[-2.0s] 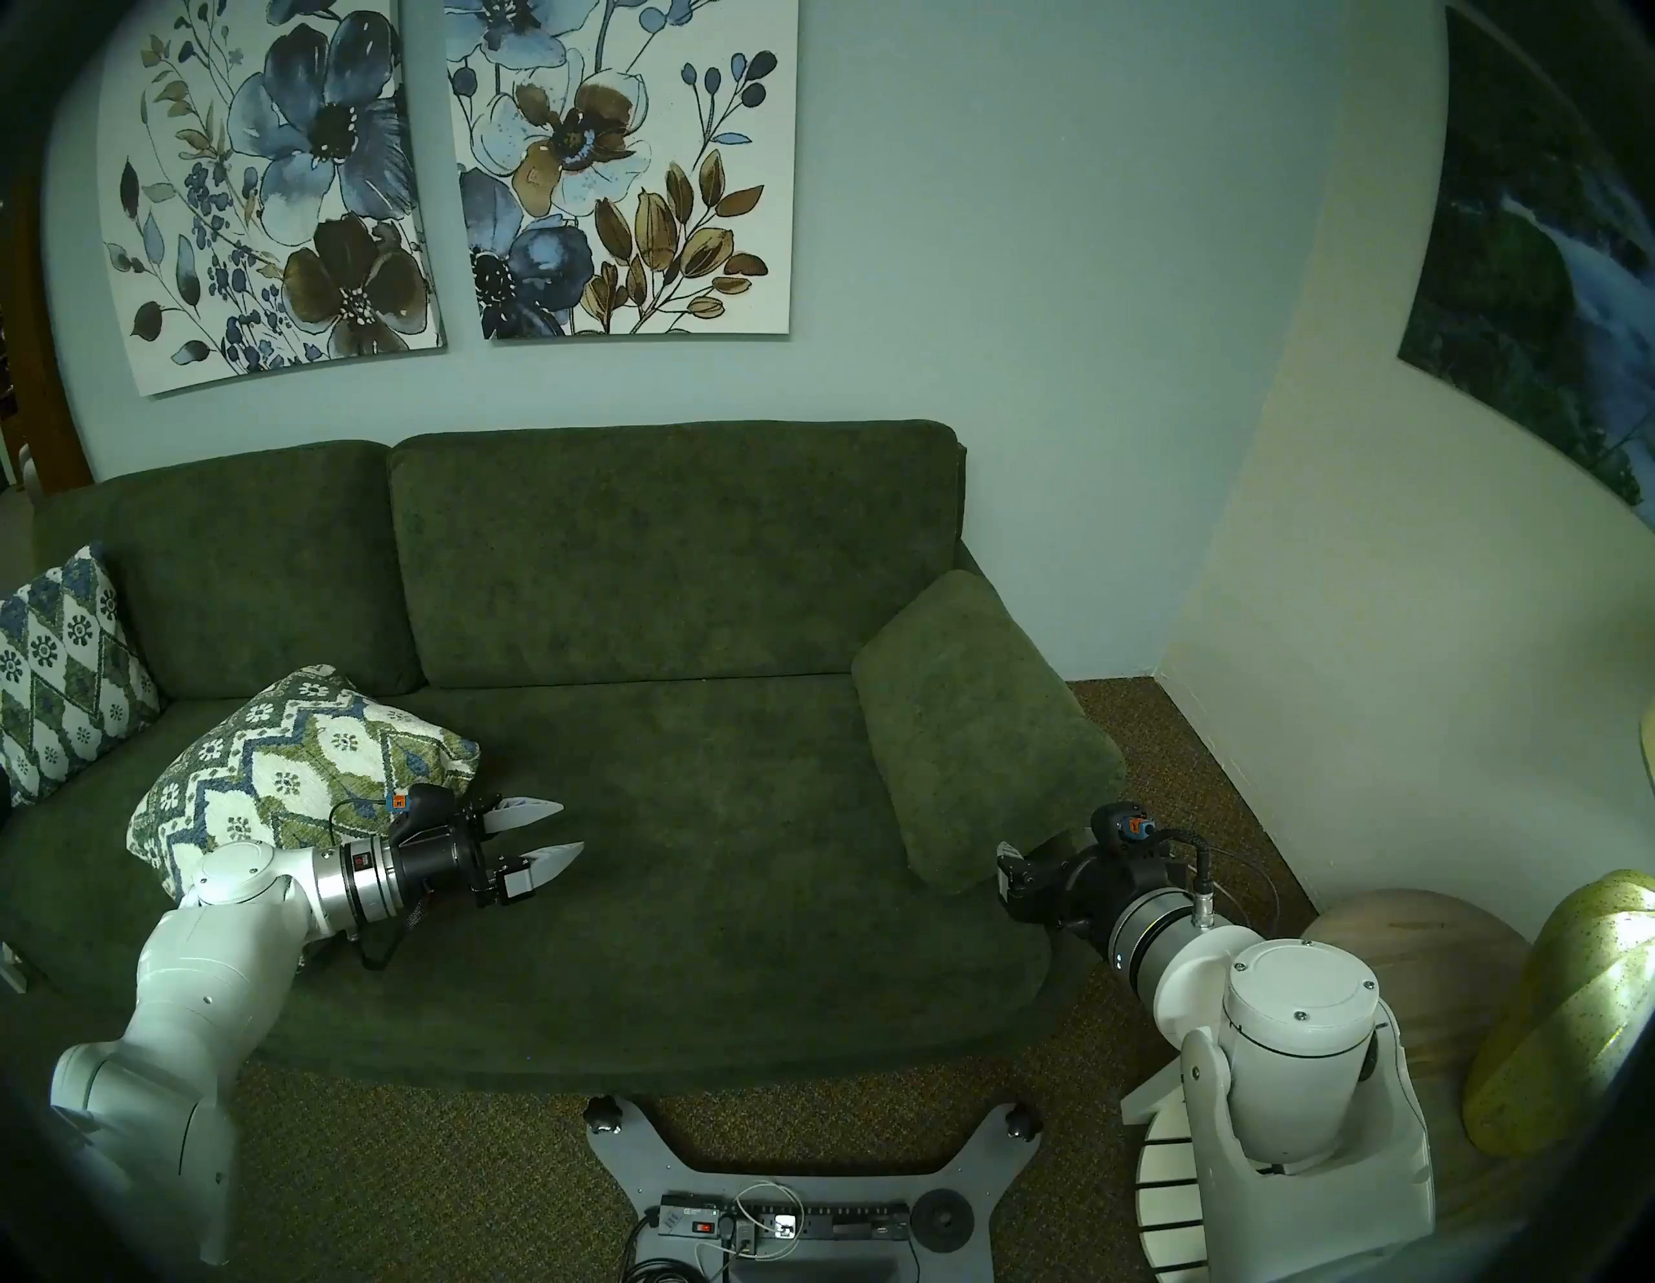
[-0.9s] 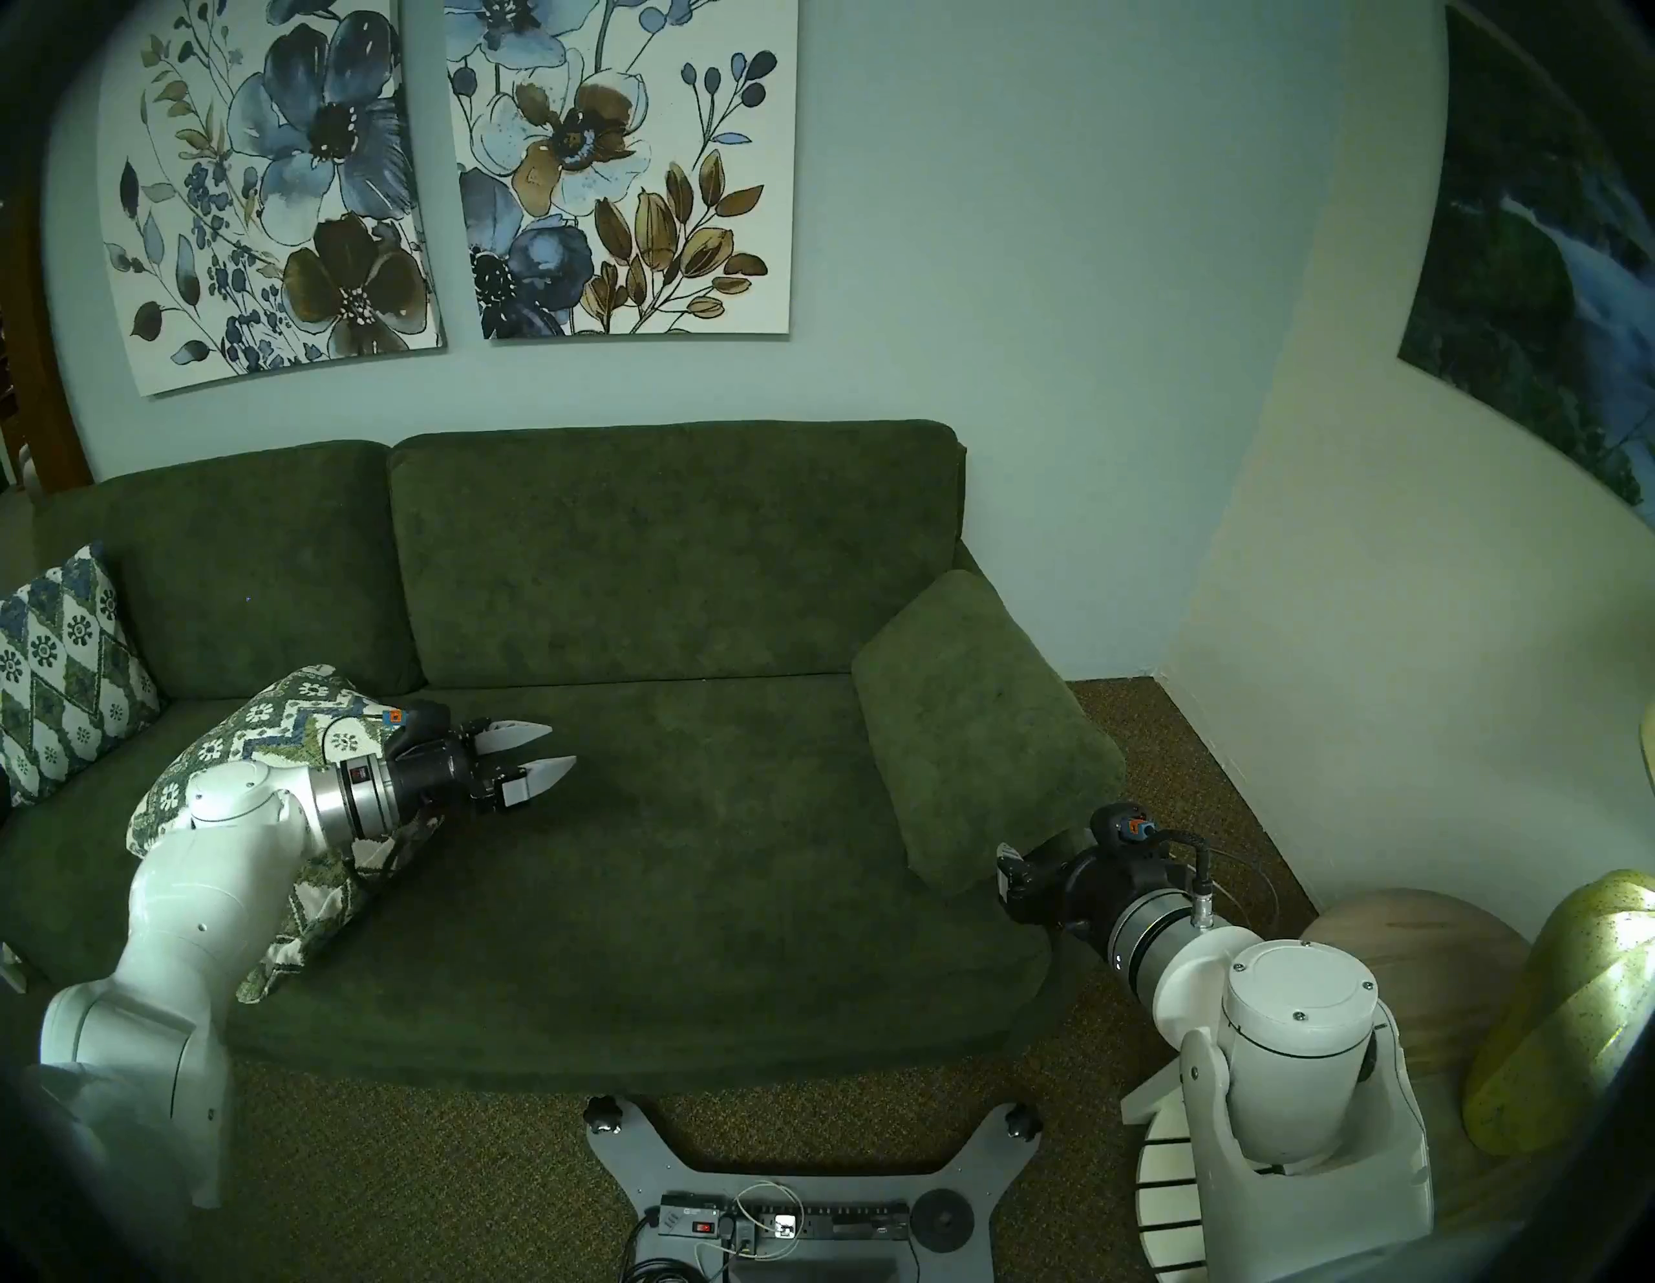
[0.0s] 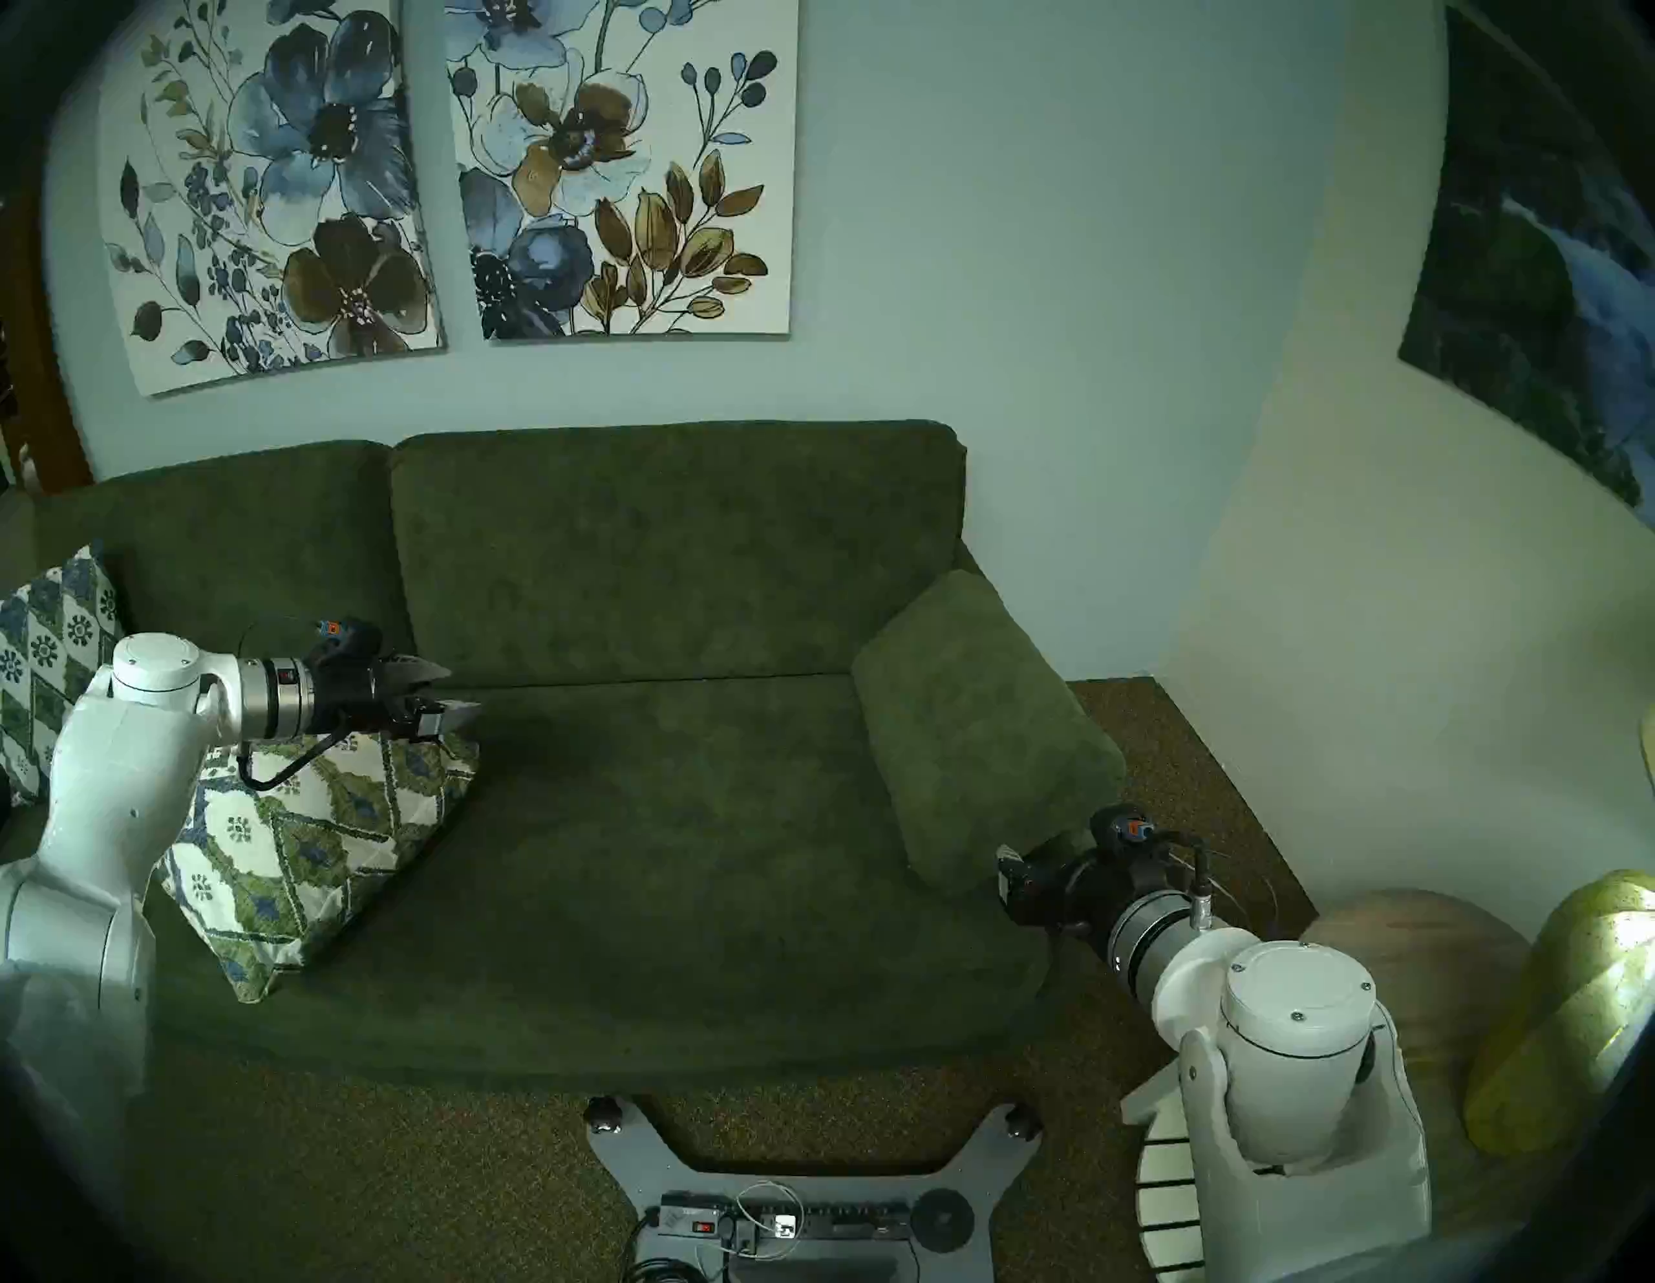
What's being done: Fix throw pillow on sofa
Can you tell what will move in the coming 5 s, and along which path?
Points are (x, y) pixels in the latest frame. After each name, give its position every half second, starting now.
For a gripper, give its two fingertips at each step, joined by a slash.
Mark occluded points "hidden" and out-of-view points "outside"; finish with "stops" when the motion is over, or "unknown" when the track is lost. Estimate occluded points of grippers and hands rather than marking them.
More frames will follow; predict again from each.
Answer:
green and white patterned throw pillow: (297, 817) (297, 817) (297, 817) (297, 817) (298, 818) (300, 824) (300, 829) (324, 825) (384, 810) (491, 772) (633, 718)
robot's left gripper: (419, 673)/(448, 708) (412, 680)/(444, 717) (400, 688)/(435, 726) (371, 729)/(406, 768) (356, 758)/(391, 800) (359, 783)/(393, 827) (349, 802)/(381, 849) (376, 826)/(380, 833) (475, 767)/(479, 773) (581, 665)/(584, 670) (674, 590)/(676, 593)

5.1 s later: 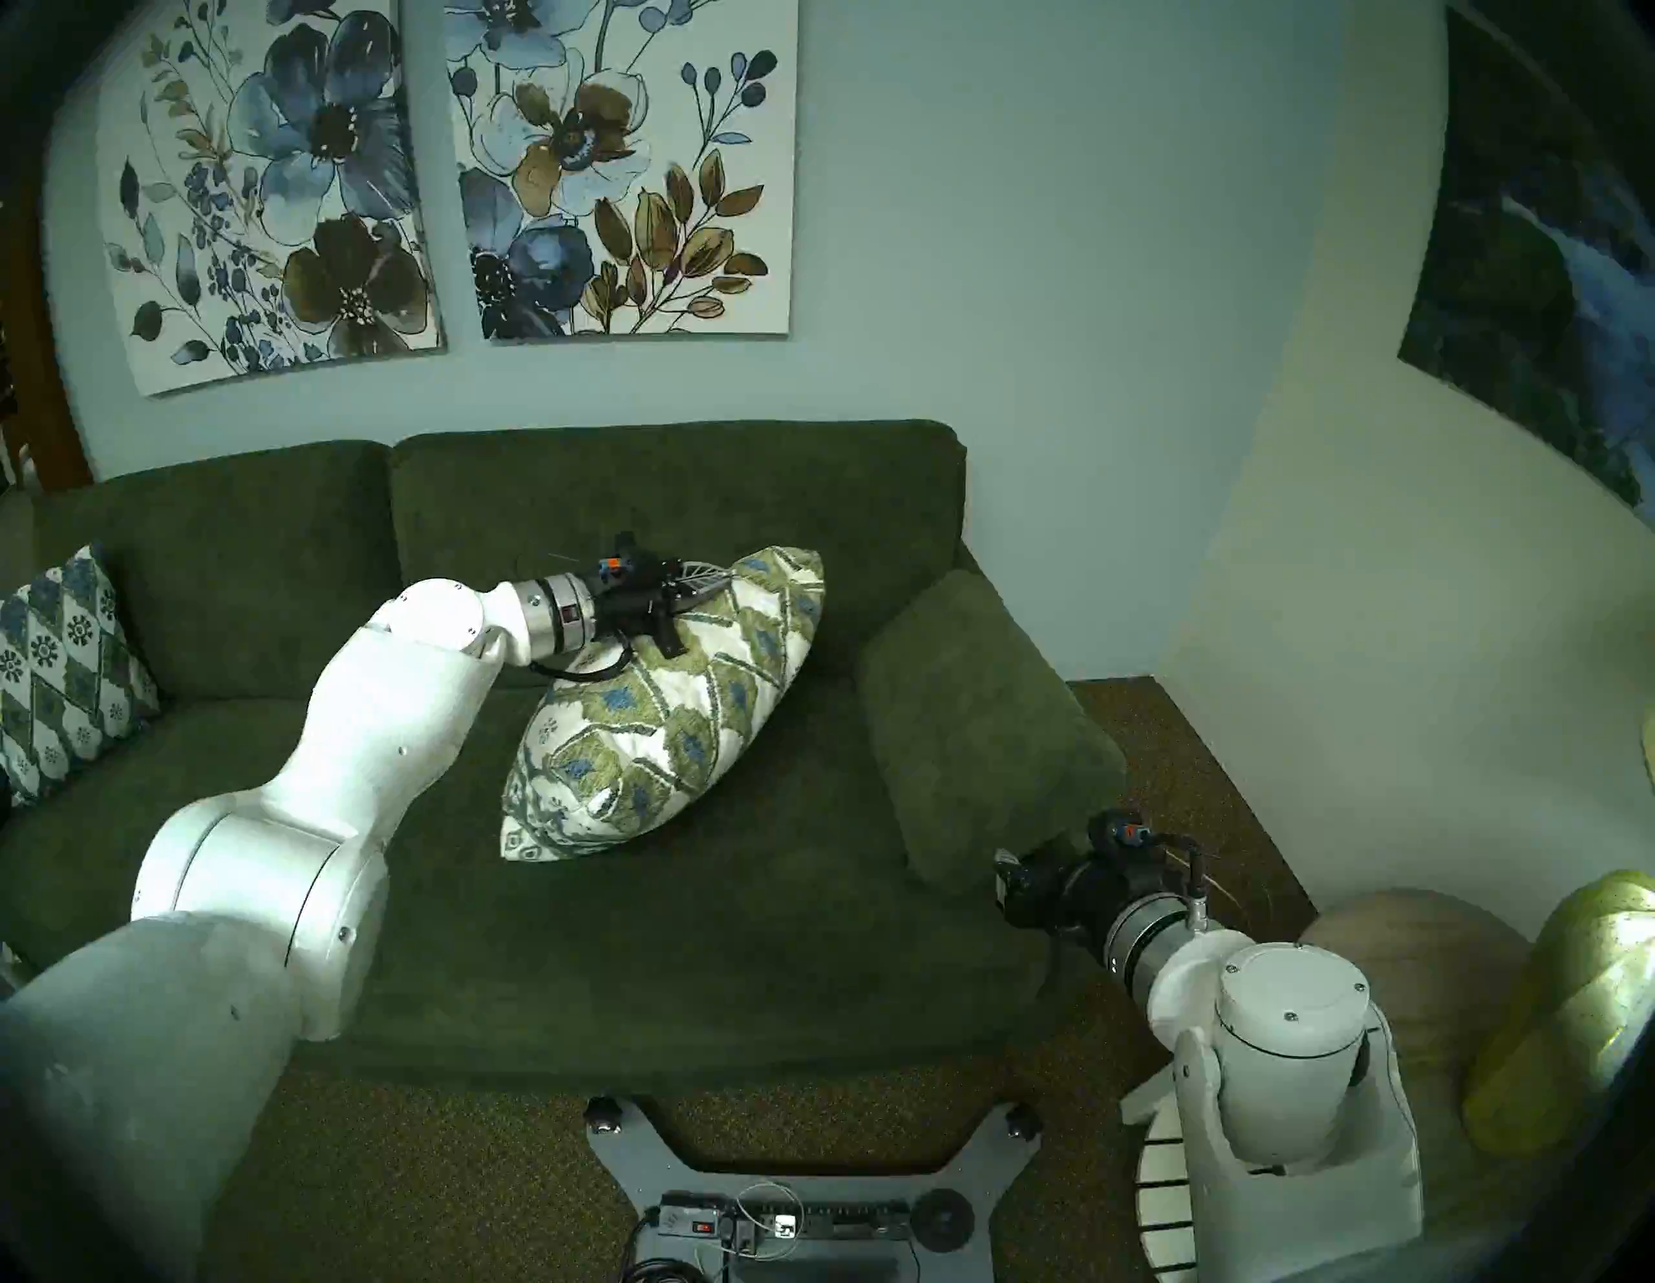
green and white patterned throw pillow: (662, 706) (706, 700) (750, 693) (740, 691) (760, 696) (779, 695) (800, 703) (824, 717) stops
robot's left gripper: (700, 579)/(701, 582) (798, 554)/(800, 556) (775, 551)/(777, 551) (768, 539)/(770, 539) (812, 538)/(814, 538) (831, 533)/(833, 533) (824, 524)/(826, 523) (827, 515)/(883, 493) (749, 553)/(801, 538) (688, 576)/(737, 563) (696, 610)/(738, 605)

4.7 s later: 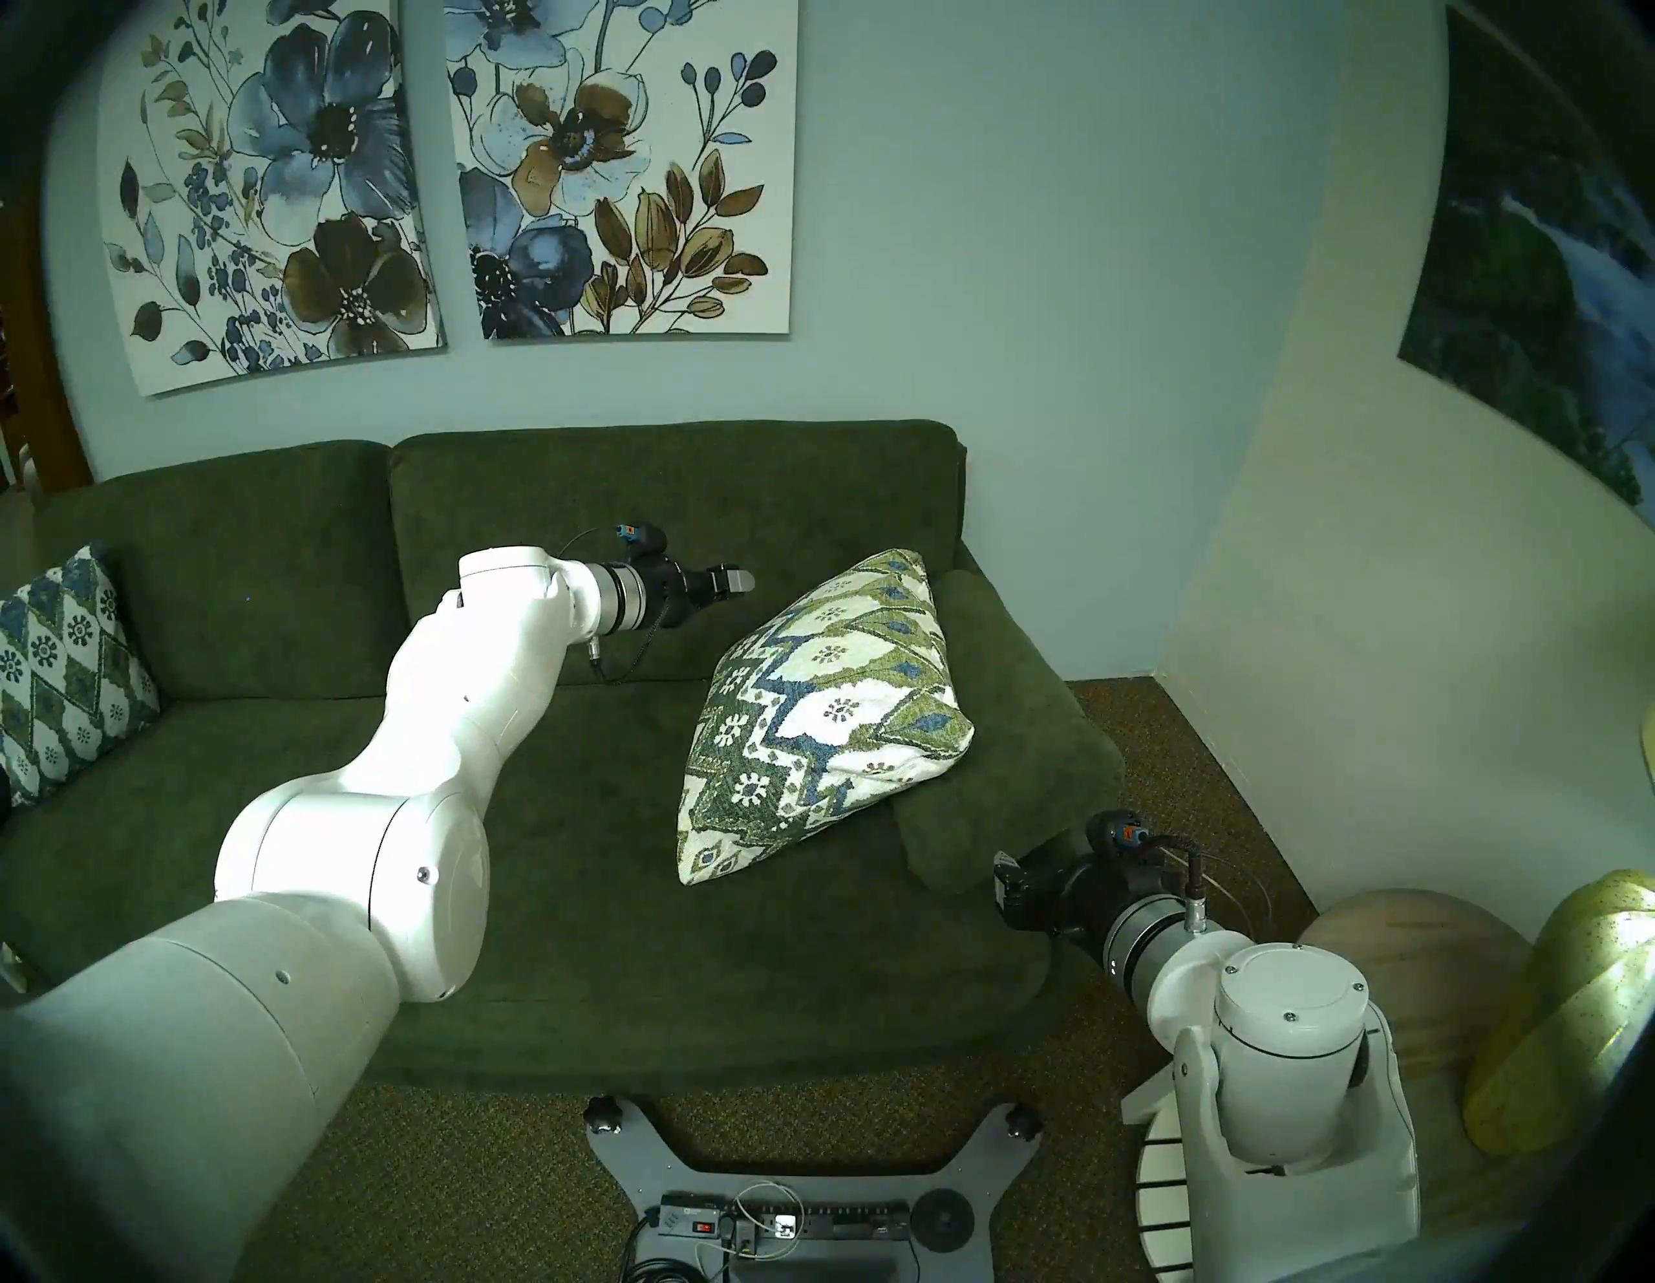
green and white patterned throw pillow: (820, 717) (820, 717) (820, 717) (820, 717) (820, 717) (820, 717) (819, 717) (814, 711) (807, 697) stops
robot's left gripper: (689, 590)/(735, 580) (689, 618)/(729, 616) (628, 639)/(660, 654) (615, 672)/(630, 717) (598, 701)/(603, 768) (589, 715)/(592, 790) (585, 723)/(587, 801) stops
robot's right gripper: (1108, 862)/(1026, 877) (1108, 863)/(1025, 877) (1108, 862)/(1025, 876) (1071, 809)/(990, 823) (1002, 785)/(929, 796) (994, 751)/(924, 758) (993, 742)/(928, 742) (947, 737)/(946, 737) (960, 664)/(958, 664) (940, 595)/(938, 595) (856, 562)/(854, 563)

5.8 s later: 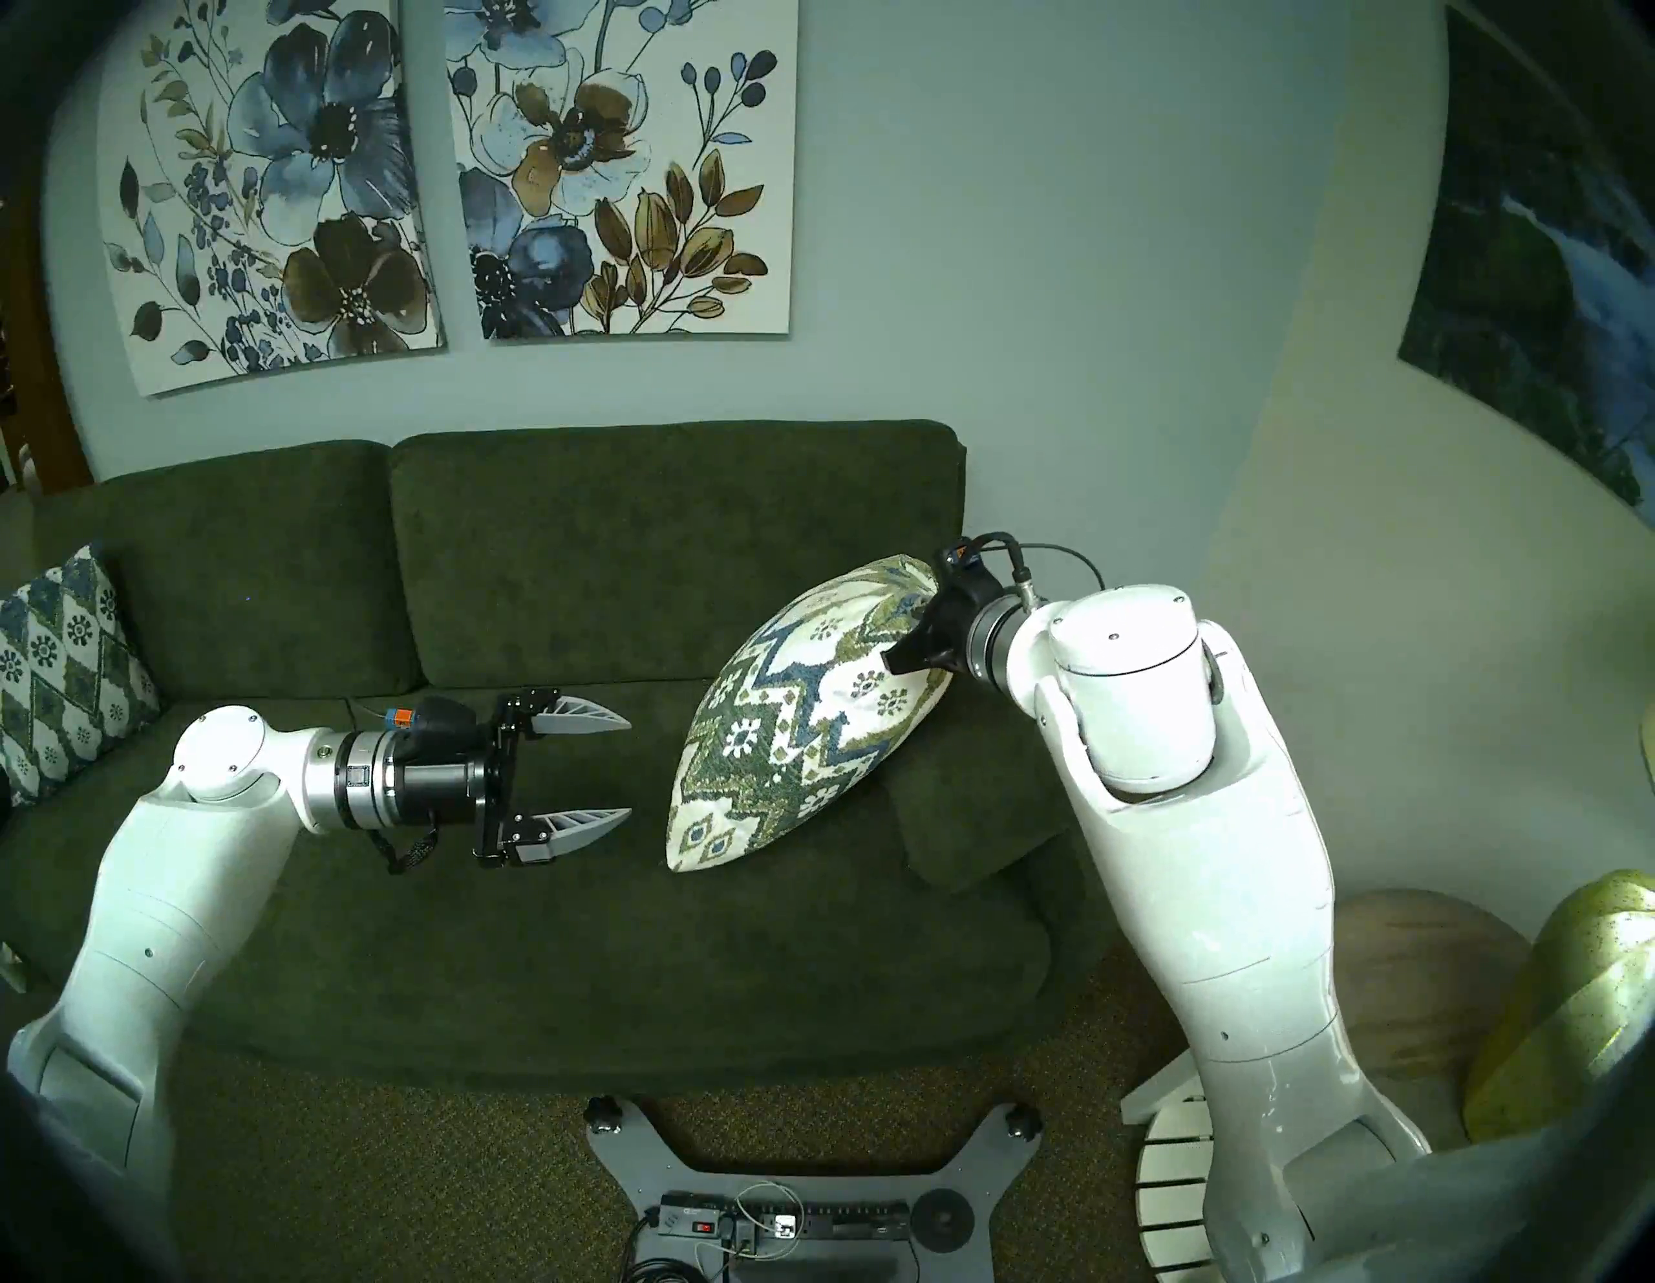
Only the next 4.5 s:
green and white patterned throw pillow: (807, 711) (815, 741) stops
robot's right gripper: (936, 617)/(934, 617) (905, 718)/(903, 719) (945, 708)/(937, 711) (966, 616)/(886, 649) (912, 648)/(827, 694) (930, 746)/(850, 807) (993, 849)/(922, 916) (1052, 915)/(980, 977) (1031, 916)/(949, 963) (1044, 924)/(956, 962)

